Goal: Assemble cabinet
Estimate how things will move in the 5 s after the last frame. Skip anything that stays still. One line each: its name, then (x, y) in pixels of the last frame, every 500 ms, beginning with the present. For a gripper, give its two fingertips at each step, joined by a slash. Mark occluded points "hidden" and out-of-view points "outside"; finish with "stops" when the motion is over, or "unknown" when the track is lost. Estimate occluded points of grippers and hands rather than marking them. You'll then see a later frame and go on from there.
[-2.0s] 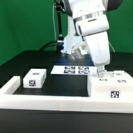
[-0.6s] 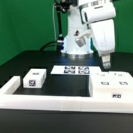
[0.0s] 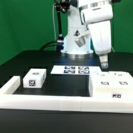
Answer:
gripper: (104, 67)/(103, 63) (103, 63)/(108, 59) (99, 61)/(111, 58) (94, 61)/(114, 57) (99, 60)/(120, 56) (101, 63)/(122, 60) (100, 66)/(120, 63) (95, 70)/(115, 67) (96, 74)/(115, 72) (96, 80)/(116, 78) (98, 84)/(119, 82)

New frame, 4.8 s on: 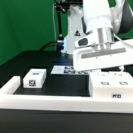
white two-door cabinet: (112, 87) (112, 87) (112, 87) (112, 86) (112, 85) (114, 77) (112, 68) (111, 64) (109, 64) (108, 59) (110, 57)
gripper: (97, 84)/(117, 81) (102, 84)/(118, 82) (104, 84)/(111, 83) (104, 84)/(111, 83) (104, 81)/(111, 80) (106, 67)/(113, 66) (104, 55)/(111, 54) (104, 51)/(111, 50) (101, 44)/(108, 43) (100, 43)/(107, 42) (103, 36)/(110, 35)

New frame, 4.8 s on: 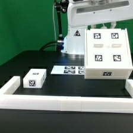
white two-door cabinet: (107, 55) (115, 61) (117, 61) (104, 59) (104, 62) (107, 69) (107, 70) stops
gripper: (100, 36)/(108, 35) (107, 40)/(114, 38) (108, 39)/(116, 38) (97, 36)/(104, 35) (98, 39)/(105, 38) (102, 44)/(110, 44) (104, 45)/(112, 44) (98, 45)/(120, 43) (98, 45)/(120, 43) (96, 33)/(118, 31) (96, 25)/(117, 23)

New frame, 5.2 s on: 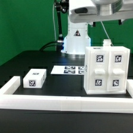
gripper: (95, 26)/(117, 24) (78, 31)/(98, 28) (75, 32)/(96, 29) (43, 43)/(63, 39) (37, 53)/(56, 49) (27, 59)/(47, 57) (22, 67)/(41, 66) (23, 70)/(42, 69) (26, 75)/(45, 75) (26, 79)/(45, 79) (27, 79)/(43, 79)

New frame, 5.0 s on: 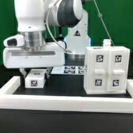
white rectangular cabinet top: (36, 78) (36, 76) (39, 58) (48, 47) (58, 37) (66, 30) (87, 29) (104, 29) (109, 30) (112, 32) (110, 35)
gripper: (27, 79)/(43, 79) (28, 78)/(44, 77) (33, 53)/(50, 52) (39, 50)/(57, 48) (51, 34)/(70, 33) (57, 31)/(76, 30) (80, 29)/(100, 28) (94, 30)/(114, 29) (98, 29)/(118, 29) (100, 33)/(120, 32) (99, 35)/(119, 35)

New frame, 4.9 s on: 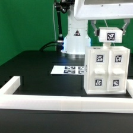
white rectangular cabinet top: (110, 35) (109, 36) (108, 39) (108, 39) (108, 39) (109, 39) (109, 39) (109, 39) (107, 40) (110, 40) (112, 39)
gripper: (100, 35)/(119, 35) (98, 36)/(118, 36) (97, 40)/(117, 39) (97, 40)/(117, 39) (95, 40)/(118, 39) (97, 40)/(120, 39) (99, 40)/(118, 40) (99, 40)/(118, 40) (100, 40)/(118, 40) (104, 40)/(118, 41) (108, 40)/(115, 42)

